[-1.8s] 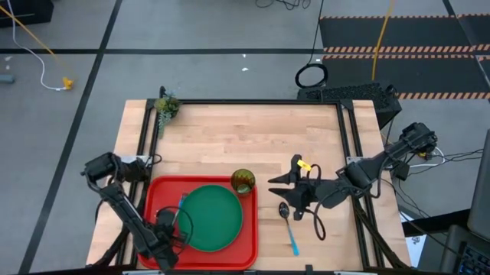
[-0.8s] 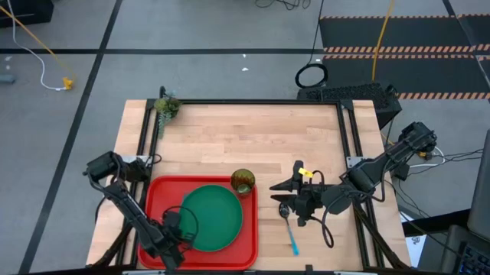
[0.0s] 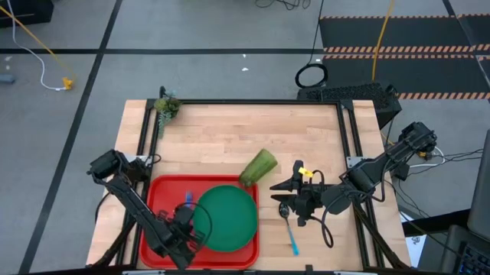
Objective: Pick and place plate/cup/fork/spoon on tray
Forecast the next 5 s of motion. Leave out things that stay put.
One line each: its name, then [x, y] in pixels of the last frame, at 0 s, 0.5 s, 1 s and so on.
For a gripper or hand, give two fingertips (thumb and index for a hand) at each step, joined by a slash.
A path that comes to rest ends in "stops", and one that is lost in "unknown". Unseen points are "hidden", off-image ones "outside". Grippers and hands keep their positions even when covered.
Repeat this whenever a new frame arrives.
green translucent cup: [258, 167] [251, 157] [244, 144] [230, 131] [217, 124] [205, 119] [195, 117] [188, 115] [191, 116] [197, 116] [202, 118]
robot's left gripper: [186, 225]/[188, 226] [184, 221]/[185, 222] [180, 212]/[181, 213] [183, 201]/[184, 202] [187, 184]/[188, 185] [192, 147]/[194, 148] [195, 133]/[197, 134] [192, 132]/[193, 133] [182, 131]/[183, 132] [183, 119]/[184, 119] [189, 121]/[190, 122]
robot's right gripper: [271, 195]/[270, 188] [271, 178]/[272, 171] [265, 148]/[267, 140] [250, 135]/[252, 123] [233, 127]/[234, 115] [248, 125]/[248, 111] [259, 119]/[261, 105] stops

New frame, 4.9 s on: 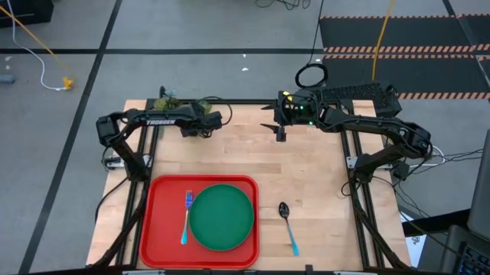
green translucent cup: [201, 118] [204, 118] [207, 118] [218, 120] [227, 120] [235, 119] [241, 119] [248, 119] [259, 121] [266, 125] [273, 129]
human hand: outside outside outside outside outside outside outside [279, 246]/[283, 232] [293, 248]/[296, 232] [307, 256]/[308, 239] [310, 266]/[308, 251]
robot's left gripper: [186, 120]/[188, 120] [192, 119]/[194, 120] [190, 118]/[191, 119] [210, 122]/[211, 123] [212, 116]/[213, 117] [214, 110]/[216, 111] [211, 116]/[212, 117] [215, 115]/[216, 116] [216, 116]/[217, 117] [219, 115]/[220, 116] [220, 114]/[221, 116]
robot's right gripper: [260, 122]/[261, 108] [260, 122]/[261, 108] [260, 123]/[261, 109] [260, 123]/[261, 109] [262, 122]/[263, 109] [253, 118]/[254, 105] [245, 101]/[243, 91] [246, 87]/[243, 80] [258, 95]/[257, 90] [274, 109]/[272, 104] [278, 120]/[275, 117]

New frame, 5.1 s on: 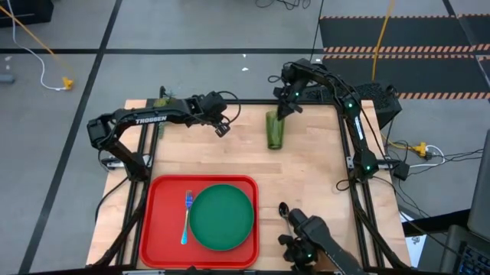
green translucent cup: [275, 130] [264, 124] [265, 129] [274, 154] [270, 174] [266, 177] [264, 181] [262, 185] [260, 186] stops
green round plate: [221, 217] [221, 217] [221, 217] [221, 217] [221, 217] [221, 217] [220, 218] [218, 219] [216, 219] [214, 220] [212, 220]
robot's left gripper: [220, 114]/[221, 116] [221, 116]/[222, 117] [223, 130]/[224, 132] [233, 177]/[233, 179] [234, 211]/[234, 213] [227, 211]/[227, 213] [215, 212]/[216, 214] [211, 213]/[211, 215] [209, 213]/[210, 214] [216, 203]/[216, 204] [238, 190]/[239, 191]
robot's right gripper: [278, 121]/[276, 119] [277, 122]/[277, 122] [277, 134]/[277, 134] [287, 166]/[287, 166] [281, 187]/[281, 187] [277, 188]/[277, 188] [275, 193]/[275, 193] [273, 196]/[273, 196] [272, 197]/[272, 197] stops

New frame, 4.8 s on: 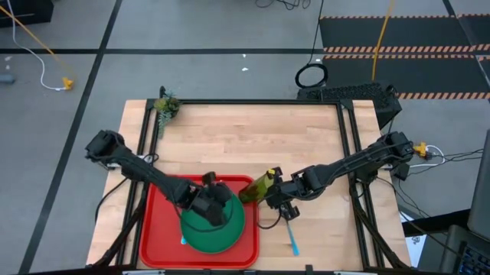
green translucent cup: [257, 188] [257, 187] [257, 185] [257, 184] [256, 184] [255, 184] [251, 184] [237, 180] [240, 183] stops
robot's left gripper: [230, 196]/[231, 198] [240, 190]/[240, 191] [243, 193]/[243, 194] [243, 193]/[243, 194] [243, 193]/[244, 195] [241, 193]/[241, 195] [236, 194]/[236, 196] [233, 195]/[233, 197] [229, 198]/[229, 200] [224, 201]/[225, 203] [226, 201]/[226, 202]
robot's right gripper: [270, 197]/[270, 197] [267, 197]/[266, 197] [263, 193]/[263, 192] [264, 193]/[264, 192] [265, 194]/[263, 191] [260, 195]/[258, 192] [256, 197]/[254, 193] [252, 200]/[248, 193] [255, 203]/[251, 194] [281, 209]/[280, 199] [296, 230]/[296, 219]

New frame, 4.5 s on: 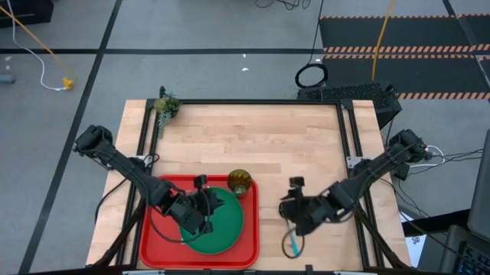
spoon with blue handle: [289, 228] [289, 228] [289, 228] [289, 224] [289, 216] [290, 207] [293, 199] [296, 195] [296, 196] [296, 194] [288, 170]
robot's left gripper: [224, 201]/[225, 203] [226, 201]/[226, 202] [227, 201]/[227, 203] [230, 200]/[230, 201] [229, 200]/[230, 202] [229, 202]/[229, 204] [225, 203]/[226, 205] [226, 200]/[226, 202] [226, 200]/[227, 202] [227, 200]/[227, 202] [230, 192]/[231, 194]
robot's right gripper: [281, 209]/[280, 199] [296, 230]/[296, 219] [299, 234]/[299, 224] [289, 231]/[290, 222] [287, 232]/[289, 223] [283, 217]/[286, 211] [295, 195]/[295, 195] [296, 193]/[298, 188] [291, 197]/[293, 191] [291, 190]/[291, 190] [286, 168]/[286, 168]

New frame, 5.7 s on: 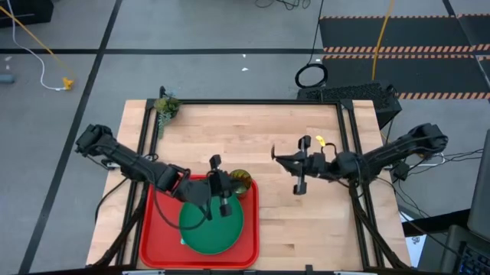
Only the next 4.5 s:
spoon with blue handle: [276, 159] [261, 161] [261, 158] [260, 156] [251, 159] [247, 164] [247, 169] [251, 168] [256, 167] [265, 157]
robot's left gripper: [246, 180]/[247, 182] [257, 161]/[262, 172] [267, 157]/[270, 166] [269, 154]/[270, 158] [260, 161]/[260, 161] [252, 169]/[252, 169] [253, 178]/[253, 179] [253, 178]/[253, 179] [253, 173]/[254, 179] [251, 167]/[252, 173]
robot's right gripper: [277, 157]/[277, 157] [263, 157]/[263, 157] [262, 154]/[262, 154] [261, 154]/[261, 154] [255, 161]/[256, 159] [258, 169]/[257, 160] [248, 174]/[247, 165] [246, 171]/[246, 171] [253, 165]/[253, 165] [264, 156]/[264, 156]

